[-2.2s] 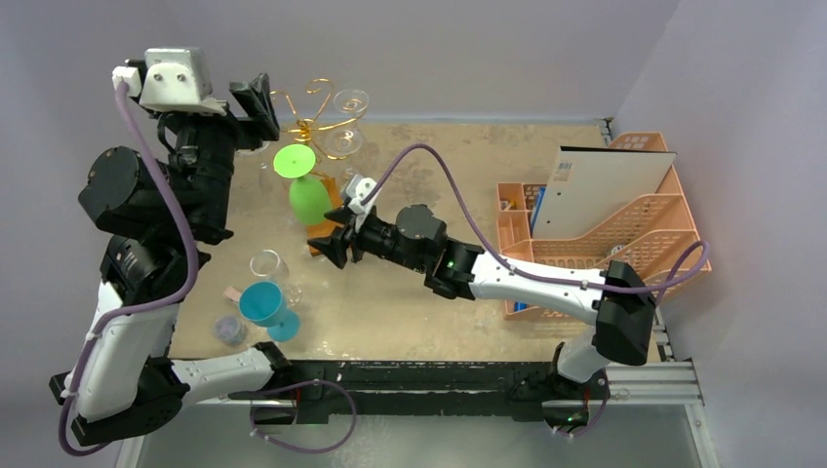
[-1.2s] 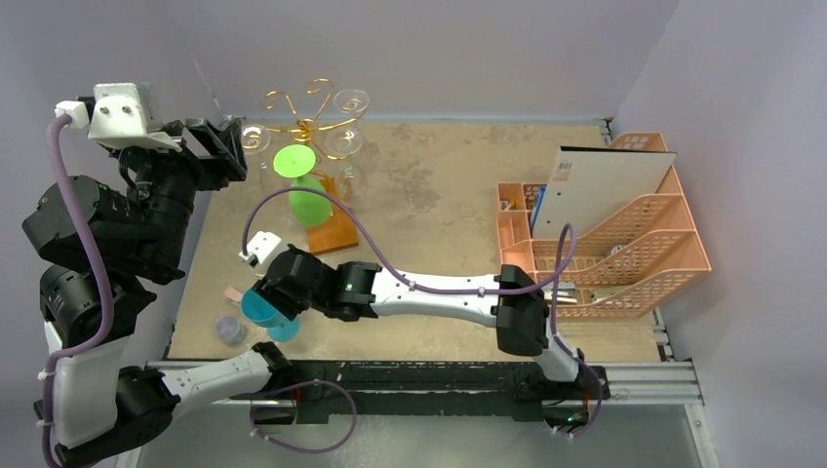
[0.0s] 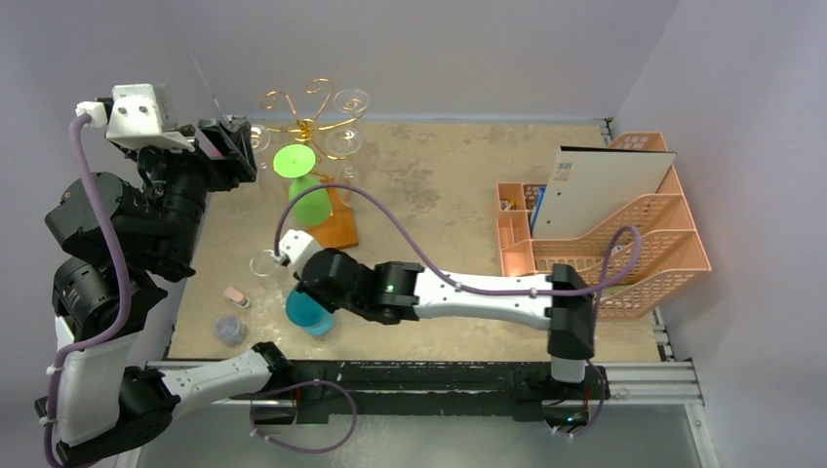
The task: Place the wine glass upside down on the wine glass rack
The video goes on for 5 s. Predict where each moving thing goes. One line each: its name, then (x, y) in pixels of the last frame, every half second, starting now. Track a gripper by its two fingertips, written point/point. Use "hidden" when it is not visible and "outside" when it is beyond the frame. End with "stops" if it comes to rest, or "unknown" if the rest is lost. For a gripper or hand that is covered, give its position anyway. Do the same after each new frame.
blue wine glass: (310, 312) (353, 261) (399, 217) (433, 142) (446, 123) (441, 116) (432, 117) (424, 119) (421, 120) (421, 119) (415, 111)
robot's left gripper: (200, 121)/(250, 120) (226, 133)/(272, 132) (309, 123)/(353, 127) (373, 113)/(404, 100) (421, 104)/(427, 87) (426, 112)/(428, 91) (404, 105)/(403, 91) (418, 102)/(417, 86) (417, 91)/(416, 84) (418, 84)/(418, 82) (416, 80)/(417, 79)
robot's right gripper: (316, 284)/(316, 284) (364, 236)/(364, 236) (421, 189)/(421, 189) (469, 130)/(469, 130) (494, 125)/(494, 125) (470, 118)/(470, 118) (468, 115)/(468, 115) (459, 124)/(459, 124) (456, 130)/(456, 130) (451, 134)/(451, 134) (428, 147)/(455, 129)

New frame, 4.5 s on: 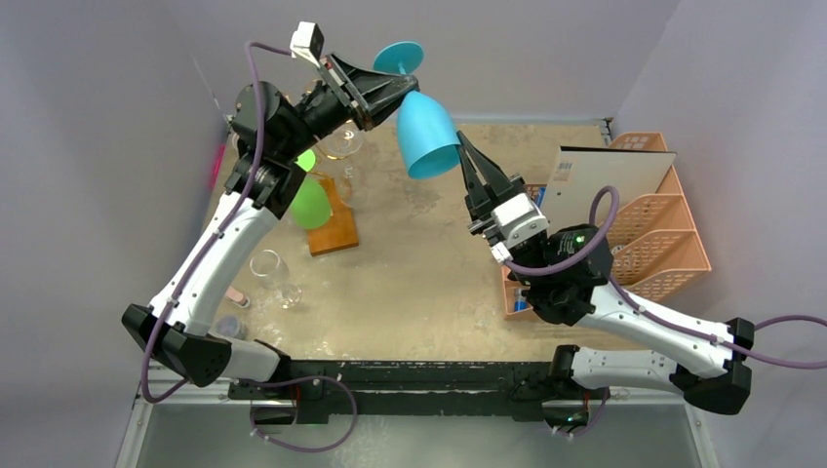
blue wine glass: (421, 119) (415, 111) (368, 77) (283, 68) (208, 90) (217, 113) (239, 130) (249, 139) (259, 138) (268, 136) (277, 134)
robot's left gripper: (418, 84)/(418, 82) (416, 80)/(417, 79) (346, 24)/(349, 24) (257, 8)/(261, 8) (174, 44)/(178, 43) (210, 100)/(213, 100) (237, 104)/(239, 104) (250, 119)/(251, 121) (255, 120)/(256, 122) (270, 120)/(271, 122) (281, 119)/(282, 121)
robot's right gripper: (451, 134)/(451, 134) (428, 147)/(455, 129) (444, 155)/(481, 134) (439, 151)/(473, 131) (448, 142)/(480, 125) (448, 143)/(477, 127) (454, 140)/(482, 125) (451, 143)/(479, 127) (446, 137)/(474, 121) stops

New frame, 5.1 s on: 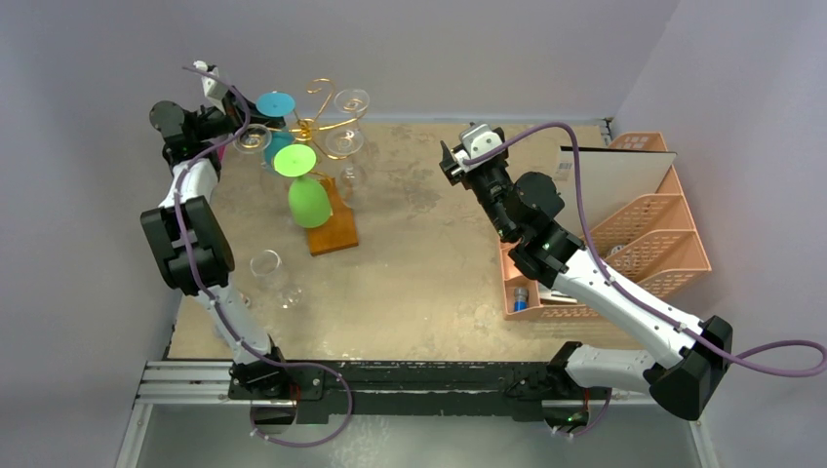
robot's left gripper: (283, 119)/(284, 121) (286, 113)/(287, 114) (286, 106)/(287, 108) (282, 102)/(283, 104) (277, 103)/(279, 104) (269, 108)/(275, 112) (246, 117)/(257, 123) (204, 137)/(224, 135) (194, 212)/(221, 193) (245, 257)/(261, 244) (257, 277)/(267, 269)
robot's right gripper: (443, 139)/(469, 122) (443, 139)/(470, 122) (443, 138)/(469, 122) (445, 137)/(472, 120) (445, 138)/(472, 121) (445, 138)/(472, 121) (445, 139)/(473, 122) (444, 147)/(473, 130) (443, 162)/(473, 147) (446, 174)/(474, 163) (446, 177)/(473, 166)

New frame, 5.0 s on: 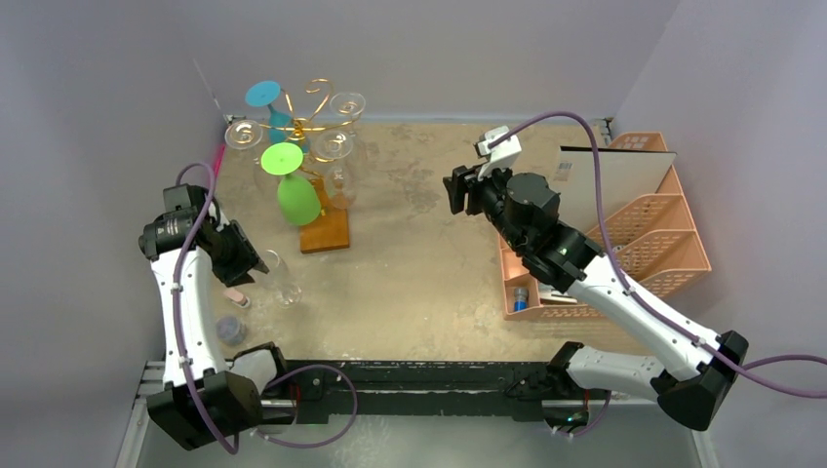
clear wine glass: (275, 277) (294, 270) (314, 263) (338, 239) (357, 203) (340, 108) (362, 96) (382, 88) (388, 92) (395, 96) (407, 106)
robot's left gripper: (257, 277)/(267, 269) (259, 273)/(260, 272) (284, 269)/(286, 268) (320, 252)/(321, 252) (320, 206)/(320, 206) (301, 122)/(302, 122) (334, 111)/(334, 112) (345, 101)/(346, 101) (346, 103)/(346, 104) (345, 110)/(349, 112) (318, 125)/(336, 128)
robot's right gripper: (446, 177)/(473, 166) (450, 175)/(477, 164) (450, 184)/(478, 174) (454, 191)/(482, 186) (464, 194)/(488, 190) (422, 149)/(441, 150) (409, 94)/(421, 104) (394, 72)/(403, 85) (392, 60)/(395, 64) (394, 66)/(395, 66) (423, 71)/(424, 71)

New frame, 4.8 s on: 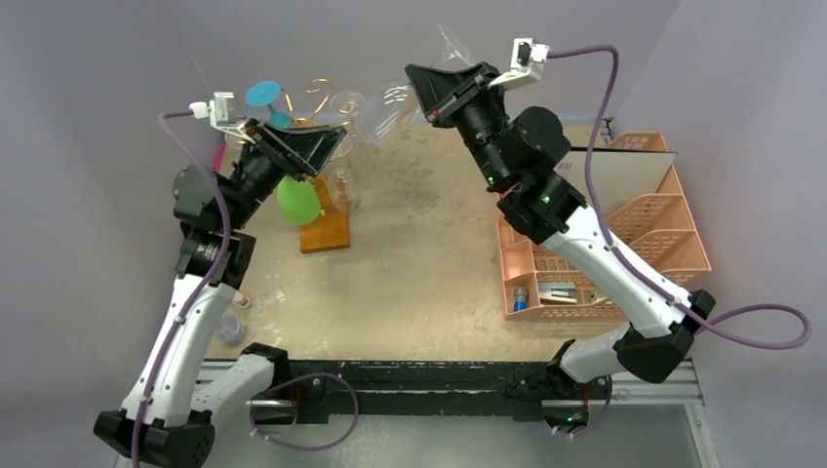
clear wine glass: (403, 97) (415, 124) (415, 140) (410, 144) (410, 148) (409, 152) (409, 127) (408, 85) (365, 68) (332, 79) (314, 87)
robot's left gripper: (330, 126)/(342, 127) (324, 127)/(344, 133) (343, 125)/(358, 124) (384, 106)/(386, 98) (391, 114)/(390, 108) (392, 117)/(392, 116) (395, 86)/(395, 85) (398, 52)/(398, 51) (341, 32)/(342, 31) (325, 43)/(325, 41) (299, 56)/(300, 55)
robot's right gripper: (412, 66)/(413, 66) (423, 108)/(424, 108) (398, 139)/(399, 138) (397, 137)/(398, 136) (393, 134)/(393, 133) (393, 142)/(395, 140) (398, 155)/(421, 124) (436, 165)/(464, 131) (441, 183)/(467, 152) (444, 190)/(471, 161) (450, 192)/(476, 163)

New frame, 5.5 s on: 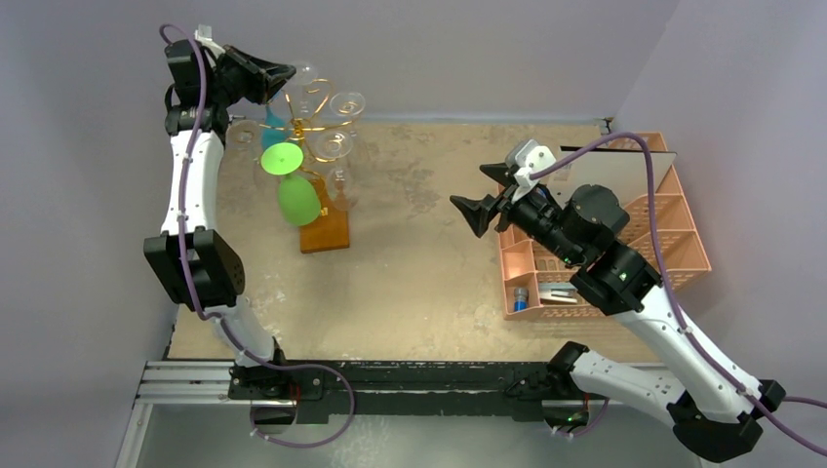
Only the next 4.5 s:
robot's left gripper: (293, 70)/(293, 68) (297, 77)/(298, 75) (311, 73)/(311, 71) (310, 60)/(310, 59) (309, 64)/(309, 63) (303, 75)/(304, 74) (293, 85)/(297, 77) (272, 82)/(283, 67) (231, 108)/(253, 94) (192, 210)/(224, 193)
robot's right gripper: (452, 194)/(479, 166) (448, 195)/(474, 167) (449, 194)/(475, 167) (452, 193)/(479, 166) (453, 192)/(480, 165) (454, 192)/(481, 166) (454, 192)/(481, 165) (462, 191)/(491, 164) (467, 187)/(497, 163) (527, 177)/(570, 161)

